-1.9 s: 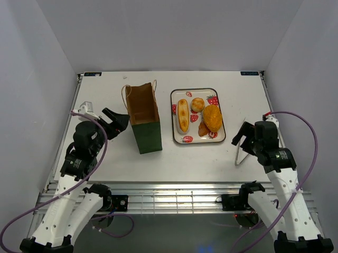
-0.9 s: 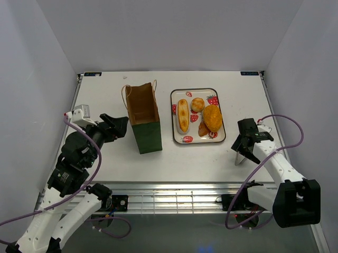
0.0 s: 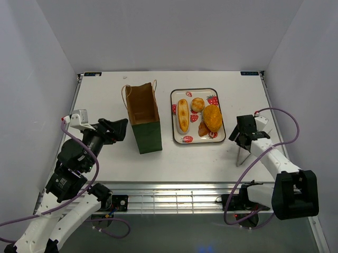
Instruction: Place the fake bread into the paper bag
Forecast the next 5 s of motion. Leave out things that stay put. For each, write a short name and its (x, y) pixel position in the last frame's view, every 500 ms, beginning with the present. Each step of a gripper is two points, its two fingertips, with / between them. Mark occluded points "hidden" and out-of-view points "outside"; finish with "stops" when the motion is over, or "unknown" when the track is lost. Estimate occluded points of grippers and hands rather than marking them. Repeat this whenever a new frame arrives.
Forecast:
metal tongs: (248, 142) (248, 141) (247, 140) (245, 138) (239, 127) (237, 121) (228, 123) (221, 130) (225, 138) (226, 142) (224, 142)
robot's left gripper: (110, 120)/(126, 118) (111, 121)/(128, 120) (111, 120)/(128, 119) (112, 119)/(129, 119) (115, 119)/(132, 118) (114, 114)/(131, 113) (104, 97)/(124, 92) (117, 96)/(137, 94) (112, 96)/(133, 93) (113, 94)/(134, 92) (115, 94)/(135, 93)
robot's right gripper: (236, 140)/(251, 148) (240, 145)/(254, 154) (238, 142)/(251, 151) (239, 142)/(247, 148) (235, 126)/(244, 132) (233, 124)/(242, 129) (226, 127)/(234, 131) (219, 134)/(225, 138) (223, 140)/(230, 146) (224, 144)/(231, 151) (222, 144)/(227, 151)

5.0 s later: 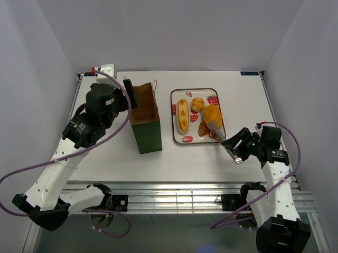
metal tongs: (223, 142) (224, 140) (224, 139) (225, 138) (227, 133) (226, 132) (226, 132) (225, 134) (224, 134) (222, 133) (223, 130)
large orange oval bread: (212, 118) (212, 118) (212, 118) (211, 116) (210, 112) (210, 111) (209, 111) (207, 113) (207, 115) (207, 115) (206, 112)
robot's left gripper: (115, 94)/(135, 93) (114, 94)/(134, 93) (115, 96)/(135, 94) (115, 97)/(135, 96) (115, 98)/(135, 96) (115, 98)/(135, 96) (115, 98)/(135, 96) (114, 99)/(134, 97) (114, 100)/(134, 98) stops
robot's right gripper: (222, 143)/(228, 150) (223, 141)/(228, 149) (223, 140)/(227, 146) (224, 139)/(227, 143) (225, 135)/(227, 138) (225, 134)/(227, 137) (224, 135)/(226, 137) (223, 136)/(226, 140) (222, 137)/(226, 142) (221, 135)/(224, 140) (222, 131)/(225, 135)

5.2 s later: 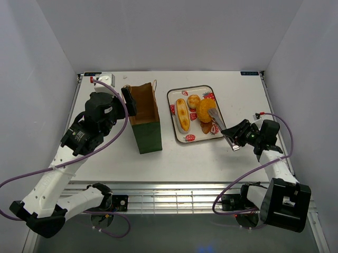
metal tongs: (223, 129) (223, 130) (224, 131) (223, 116) (218, 93) (202, 87) (189, 101) (184, 114) (184, 116) stops
large orange oval bread: (206, 111) (206, 111) (205, 113) (202, 96) (188, 67) (161, 58) (146, 79) (145, 98) (147, 101) stops
robot's left gripper: (114, 103)/(134, 101) (114, 103)/(134, 100) (113, 103)/(132, 100) (107, 100)/(127, 96) (109, 96)/(130, 92) (112, 97)/(121, 94) (118, 94)/(118, 94) (119, 98)/(119, 98) stops
robot's right gripper: (222, 131)/(224, 135) (222, 132)/(224, 134) (223, 133)/(225, 135) (226, 122)/(228, 124) (218, 97)/(220, 99) (204, 94)/(205, 94) (189, 109)/(190, 109) (186, 119)/(188, 120) (184, 121)/(186, 122) stops

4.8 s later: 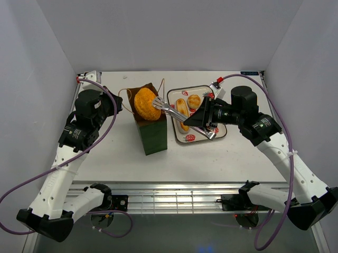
metal tongs: (183, 118) (183, 116) (196, 93) (212, 112) (208, 123) (206, 122) (204, 121) (204, 121) (203, 123) (201, 125) (201, 132)
green paper bag: (150, 119) (144, 124) stops
robot's right gripper: (183, 123)/(187, 124) (183, 121)/(187, 122) (199, 92)/(203, 92) (212, 116)/(216, 118) (207, 127)/(211, 129) (205, 127)/(210, 129) (204, 124)/(208, 126) (204, 124)/(208, 126) (204, 127)/(208, 130) (201, 128)/(205, 130) (200, 137)/(204, 139)

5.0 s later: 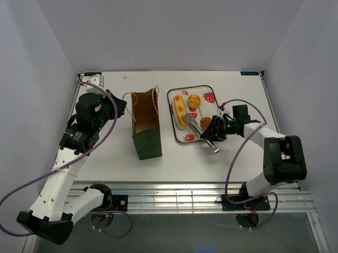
metal tongs: (201, 133) (203, 131) (205, 136) (202, 142) (200, 139) (201, 142) (201, 140) (199, 136) (198, 132) stops
robot's right gripper: (201, 137)/(205, 139) (203, 134)/(208, 136) (205, 140)/(210, 143) (202, 143)/(205, 148) (201, 140)/(203, 145) (201, 143)/(203, 148) (201, 141)/(203, 147) (200, 137)/(202, 142) (198, 134)/(200, 138) (198, 133)/(200, 135) (200, 133)/(202, 135)

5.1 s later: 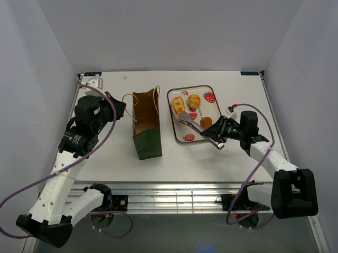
metal tongs: (200, 130) (204, 126) (203, 114) (197, 117) (194, 134) (193, 136) (188, 131) (186, 123) (193, 107) (213, 92) (209, 113)
long golden-topped bread: (178, 109) (181, 103) (172, 84) (153, 87) (149, 108) (151, 116) (146, 117) (142, 120) (143, 123) stops
robot's right gripper: (201, 133)/(202, 135) (204, 131)/(205, 132) (209, 112)/(210, 113) (201, 124)/(202, 124) (199, 141)/(199, 141) (196, 142)/(197, 143) (190, 136)/(192, 138) (187, 132)/(190, 134) (198, 110)/(199, 111) (216, 95)/(218, 99) (209, 114)/(210, 120)

